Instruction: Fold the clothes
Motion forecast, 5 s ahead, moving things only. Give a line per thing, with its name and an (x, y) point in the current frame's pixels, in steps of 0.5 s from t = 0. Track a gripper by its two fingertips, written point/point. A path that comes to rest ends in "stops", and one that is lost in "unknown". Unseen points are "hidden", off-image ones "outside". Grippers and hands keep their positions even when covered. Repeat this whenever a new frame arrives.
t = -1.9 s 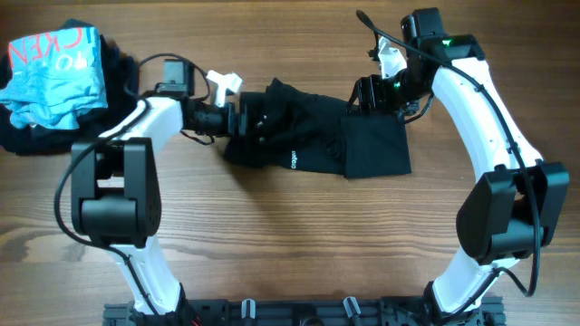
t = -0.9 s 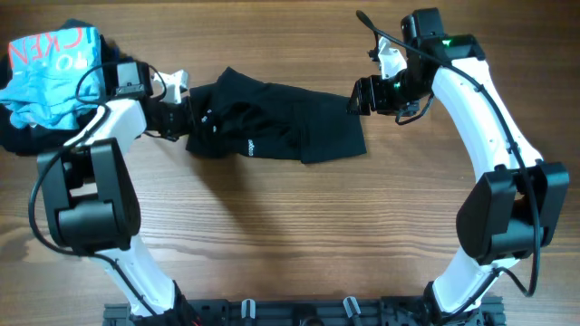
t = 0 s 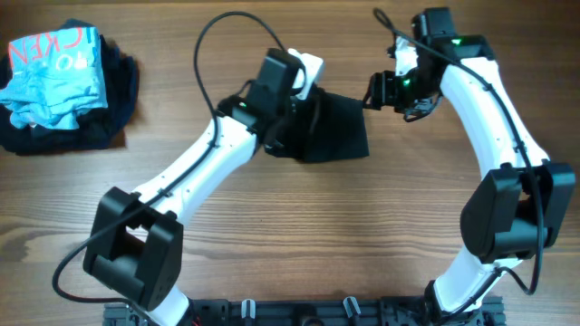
robot's left gripper: (313, 101)/(316, 102) (334, 93)/(347, 100) (330, 87)/(368, 103) (200, 58)/(238, 39) (167, 87)/(202, 61) (167, 90)/(203, 64) stops
robot's right gripper: (368, 104)/(397, 108) (405, 93)/(432, 103) (409, 91)/(435, 101) (361, 99)/(387, 100) (304, 111)/(328, 101) (302, 113)/(320, 100) (300, 112)/(312, 102) (315, 100)/(315, 100) (342, 91)/(342, 91) (348, 95)/(367, 89) (313, 108)/(335, 98)

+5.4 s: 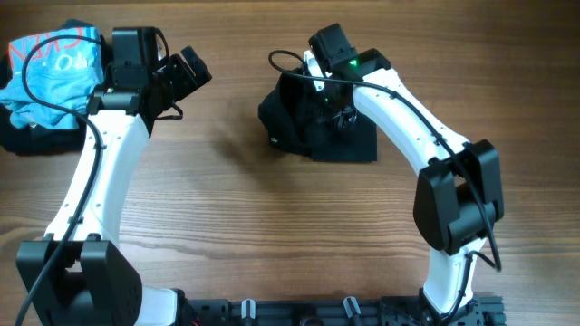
black garment with white logo: (317, 120) (320, 118) (338, 118) (341, 123) (341, 124) stops
robot's left gripper: (166, 90)/(202, 66) (166, 91)/(202, 66) (166, 92)/(202, 68) (166, 92)/(202, 68) (165, 91)/(204, 70) (163, 91)/(202, 70) (163, 90)/(202, 71) (199, 70)/(242, 69) (175, 95)/(214, 80) (165, 103)/(202, 82) (155, 104)/(192, 82)
robot's right gripper: (318, 111)/(328, 107) (335, 104)/(335, 104) (386, 102)/(387, 103) (385, 118)/(427, 121) (372, 101)/(372, 101) (348, 111)/(348, 111) (353, 117)/(354, 117) (350, 84)/(377, 83) (346, 88)/(377, 92) (317, 109)/(340, 111) (304, 123)/(326, 123)

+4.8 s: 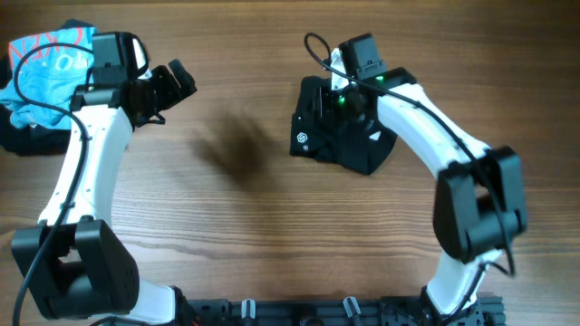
black garment with white logo: (344, 125) (337, 131) (326, 136) (326, 136) (326, 136) (326, 120) (326, 92) (325, 80) (325, 78) (325, 76) (339, 76)
robot's left gripper: (156, 104)/(192, 82) (151, 104)/(188, 83) (150, 104)/(187, 83) (140, 100)/(177, 78) (117, 104)/(151, 76) (117, 104)/(151, 76) (117, 104)/(151, 77) (116, 104)/(150, 77) (114, 100)/(149, 73) stops
robot's right gripper: (307, 112)/(328, 113) (295, 132)/(317, 128) (279, 136)/(301, 130) (283, 134)/(287, 133) (290, 146)/(290, 146) (317, 166)/(317, 166) (340, 123)/(340, 123) (326, 90)/(326, 90) (307, 71)/(307, 71) (294, 60)/(294, 60) (300, 96)/(301, 96)

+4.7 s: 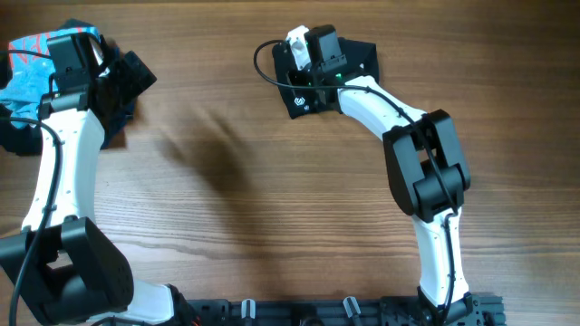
black garment with white logo: (324, 75) (348, 77) (372, 78) (382, 73) (384, 72) (384, 72) (379, 75) (350, 93) (304, 128) (289, 139) (286, 140)
robot's left gripper: (112, 99)/(147, 72) (112, 99)/(147, 72) (113, 101)/(148, 74) (113, 101)/(148, 74) (113, 101)/(148, 74) (114, 104)/(149, 76) (114, 104)/(149, 77) (113, 104)/(147, 77) (108, 104)/(144, 79) (107, 102)/(144, 76) (127, 104)/(167, 88)
robot's right gripper: (294, 71)/(294, 71) (310, 112)/(310, 112) (392, 107)/(392, 107) (387, 62)/(410, 61) (366, 55)/(381, 55) (380, 53)/(380, 54) (369, 73)/(369, 73) (338, 98)/(338, 98) (298, 142)/(298, 141) (281, 140)/(282, 138) (318, 97)/(341, 89)

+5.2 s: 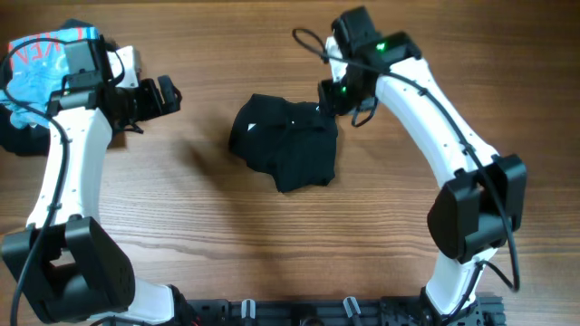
black garment with white logo: (286, 140) (286, 140) (283, 137) (282, 136) (283, 137) (285, 137) (294, 137) (304, 137) (302, 135) (251, 108) (200, 63)
robot's left gripper: (140, 109)/(180, 97) (142, 101)/(182, 92) (141, 99)/(182, 90) (150, 116)/(189, 104) (175, 137)/(208, 122) (210, 138)/(231, 126) (247, 134)/(266, 128) (278, 137)/(284, 136) (278, 135)/(279, 134) (228, 103)/(229, 102) (202, 55)/(203, 54)
robot's right gripper: (323, 111)/(342, 107) (319, 141)/(319, 141) (308, 121)/(308, 121) (308, 124)/(311, 124) (303, 104)/(338, 96) (321, 99)/(360, 90) (321, 99)/(360, 89) (325, 102)/(365, 93) (332, 99)/(372, 90) (355, 81)/(397, 76) (355, 81)/(397, 77)

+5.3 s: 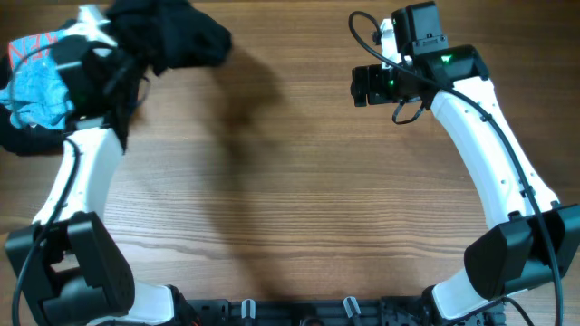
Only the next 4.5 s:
black garment with white logo: (169, 34) (94, 32) (38, 38) (41, 49) (43, 60) (45, 69) (45, 74) stops
robot's left gripper: (152, 23)/(153, 21) (50, 33)/(50, 31) outside (13, 43)/(12, 41) (34, 79)/(29, 63) (9, 103)/(3, 76) (25, 94)/(29, 70) (56, 94)/(86, 71) (121, 128)/(162, 114) (170, 101)/(216, 103)
robot's right gripper: (354, 90)/(396, 85) (352, 89)/(393, 85) (350, 89)/(391, 85) (349, 91)/(392, 86) (348, 89)/(390, 84) (344, 82)/(387, 77) (341, 80)/(381, 75) (353, 49)/(402, 39) (412, 31)/(478, 20) (415, 46)/(481, 34)

